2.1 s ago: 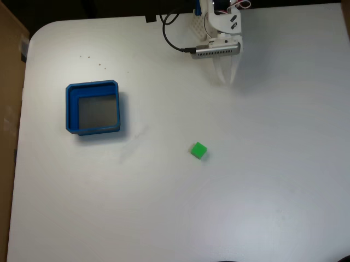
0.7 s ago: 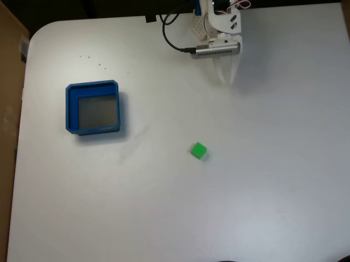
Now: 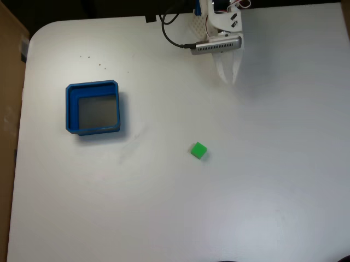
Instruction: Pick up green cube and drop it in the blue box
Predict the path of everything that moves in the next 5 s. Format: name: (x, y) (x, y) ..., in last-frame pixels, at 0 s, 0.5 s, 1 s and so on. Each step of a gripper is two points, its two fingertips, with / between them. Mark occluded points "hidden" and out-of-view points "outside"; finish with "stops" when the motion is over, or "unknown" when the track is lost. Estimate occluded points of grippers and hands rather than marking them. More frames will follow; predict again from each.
gripper: (232, 83)/(230, 84) (221, 84)/(219, 84) (209, 83)/(207, 83) (209, 81)/(207, 81) (206, 100)/(204, 99) (203, 123)/(201, 123) (201, 138)/(199, 138) (201, 138)/(199, 138) (200, 146)/(198, 146) (198, 146)/(192, 145) (198, 148)/(180, 143)

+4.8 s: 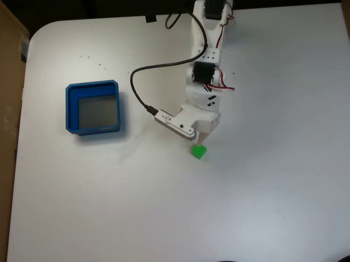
green cube: (199, 151) (199, 151) (199, 151) (199, 151) (199, 151) hidden hidden hidden (195, 140) (190, 125) (159, 103)
gripper: (198, 147)/(181, 143) (205, 148)/(187, 145) (210, 150)/(191, 147) (210, 154)/(191, 151) (209, 162)/(190, 159) (209, 162)/(190, 159) (207, 162)/(191, 159) (205, 162)/(195, 160) (198, 161)/(191, 159) (201, 133)/(193, 131) (154, 114)/(148, 110)

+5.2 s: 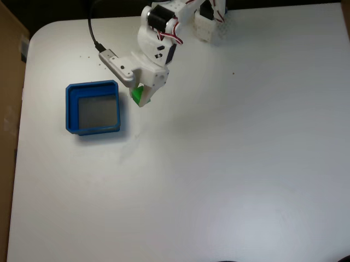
green cube: (141, 96) (110, 85) (99, 96) (91, 100) (90, 101) (90, 101) (90, 101) (94, 115) (95, 122) stops
gripper: (139, 106)/(133, 103) (106, 93)/(100, 88) (94, 108)/(89, 104) (85, 112)/(80, 107) (85, 111)/(80, 106) (85, 112)/(80, 107) (85, 112)/(80, 107) (85, 112)/(78, 105) (85, 112)/(75, 102) (101, 97)/(90, 88) (109, 69)/(99, 59)

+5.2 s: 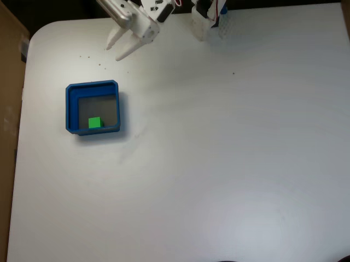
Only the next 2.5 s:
gripper: (115, 58)/(108, 51) (134, 48)/(132, 46) (146, 50)/(144, 48) (150, 56)/(148, 55) (154, 63)/(153, 62) (188, 81)/(186, 80)

